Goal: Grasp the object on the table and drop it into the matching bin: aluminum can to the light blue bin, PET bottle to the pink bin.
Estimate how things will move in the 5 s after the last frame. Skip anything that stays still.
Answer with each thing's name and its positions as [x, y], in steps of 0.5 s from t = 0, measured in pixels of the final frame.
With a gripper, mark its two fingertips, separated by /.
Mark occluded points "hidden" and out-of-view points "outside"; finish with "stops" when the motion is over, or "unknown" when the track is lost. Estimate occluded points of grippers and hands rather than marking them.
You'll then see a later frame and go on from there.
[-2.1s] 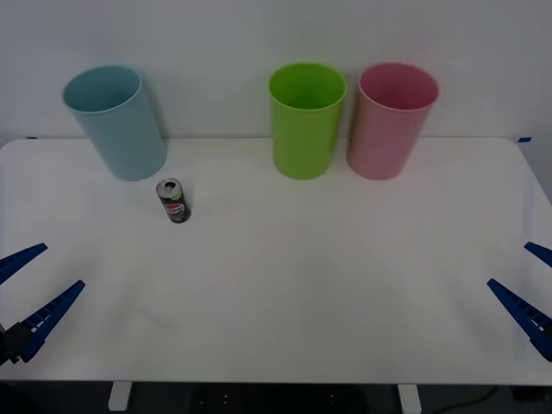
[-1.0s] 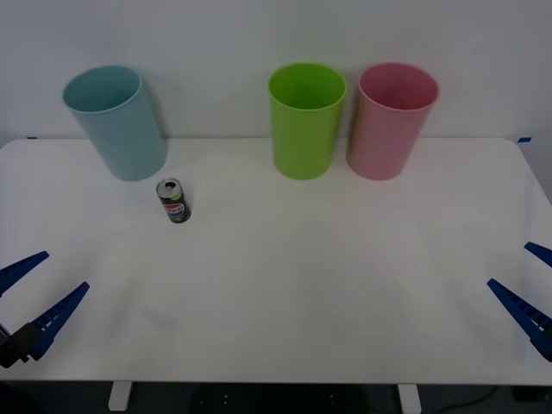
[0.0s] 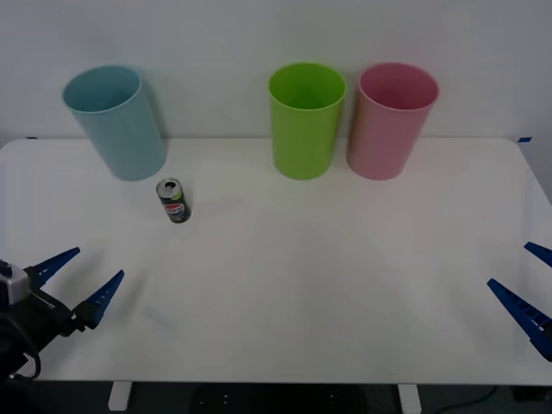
robot's left gripper: [118, 272]/[77, 251] [131, 258]/[91, 244] [148, 244]/[107, 234] [161, 230]/[120, 223] [173, 216]/[131, 212] [185, 208]/[144, 205] [189, 200]/[149, 197] [197, 196]/[156, 194] [187, 195]/[165, 194] [184, 191]/[182, 191] [181, 191]/[178, 191]

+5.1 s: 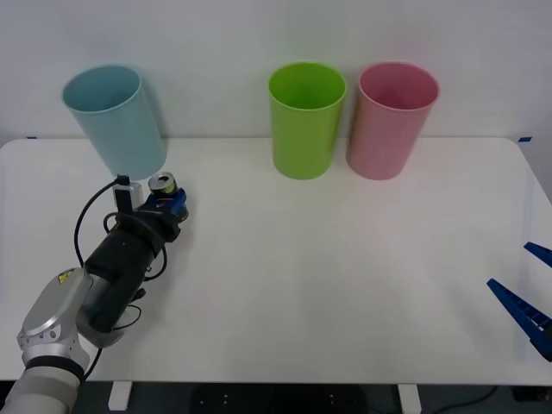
black Pepsi can: [168, 198] [143, 175] [118, 153] [89, 119] [58, 83] [69, 49] [81, 40] [89, 33] [87, 33] [89, 34] hidden
robot's left gripper: [175, 190]/[172, 190] [149, 176]/[146, 176] [125, 141]/[122, 142] [94, 108]/[90, 109] [60, 73]/[57, 74] [70, 40]/[67, 41] [83, 25]/[79, 26] [84, 24]/[81, 24] [82, 23]/[78, 23] [97, 22]/[63, 27] [109, 21]/[52, 30]

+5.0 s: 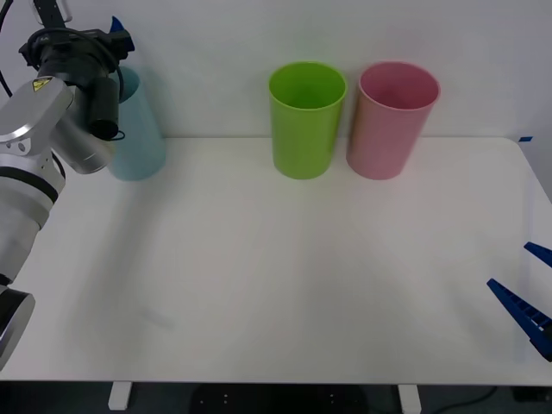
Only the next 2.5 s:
robot's left gripper: [109, 21]/[52, 30] [102, 31]/[47, 44] [92, 63]/[37, 74] [74, 126]/[23, 123] [37, 196]/outside [21, 249]/outside

